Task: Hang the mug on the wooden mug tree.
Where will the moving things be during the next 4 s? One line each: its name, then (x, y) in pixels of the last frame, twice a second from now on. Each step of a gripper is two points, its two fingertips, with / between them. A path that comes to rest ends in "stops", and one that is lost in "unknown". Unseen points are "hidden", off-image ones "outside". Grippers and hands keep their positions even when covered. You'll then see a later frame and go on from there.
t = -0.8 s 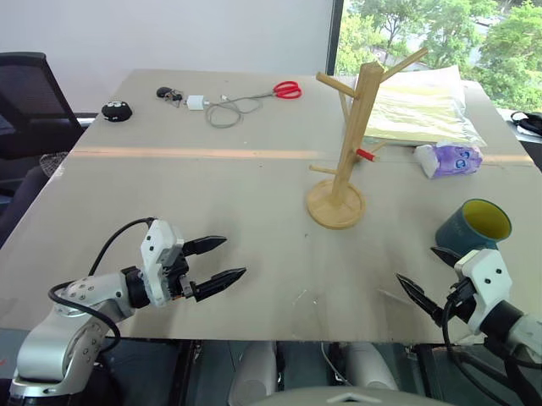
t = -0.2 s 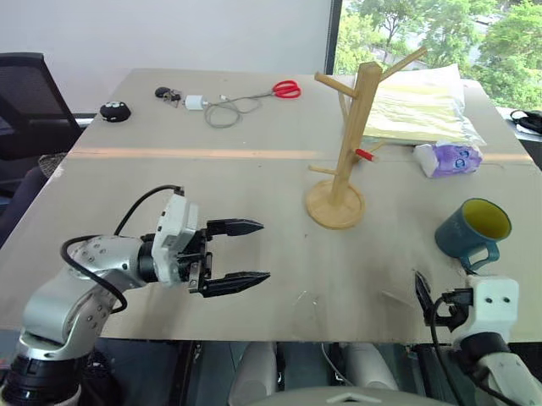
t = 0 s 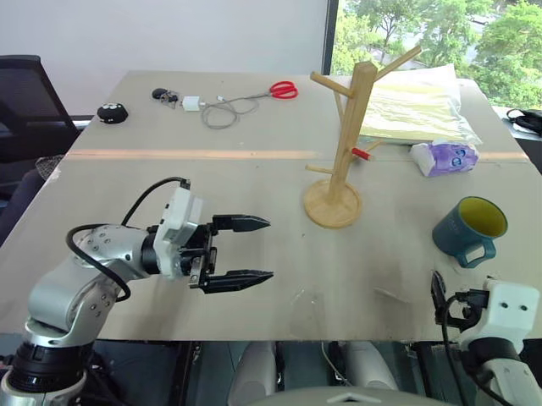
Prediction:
teal mug with yellow interior: (469, 229) (468, 228) (471, 228) (472, 228) (474, 232) (464, 227) (436, 211) (376, 193) (349, 175)
left gripper: (271, 223)/(274, 274) (274, 224)/(276, 275) (274, 222)/(277, 274) (272, 220)/(276, 271) (270, 218)/(275, 269) (266, 212)/(273, 262) (252, 196)/(259, 245) (212, 202)/(221, 244) (202, 198)/(207, 238)
right gripper: (434, 270)/(488, 276) (458, 256)/(503, 263) (475, 252)/(502, 253) (484, 252)/(503, 251) (492, 246)/(505, 245) (491, 232)/(500, 230) (467, 217)/(474, 211) (404, 180)/(409, 172) (373, 164)/(379, 155)

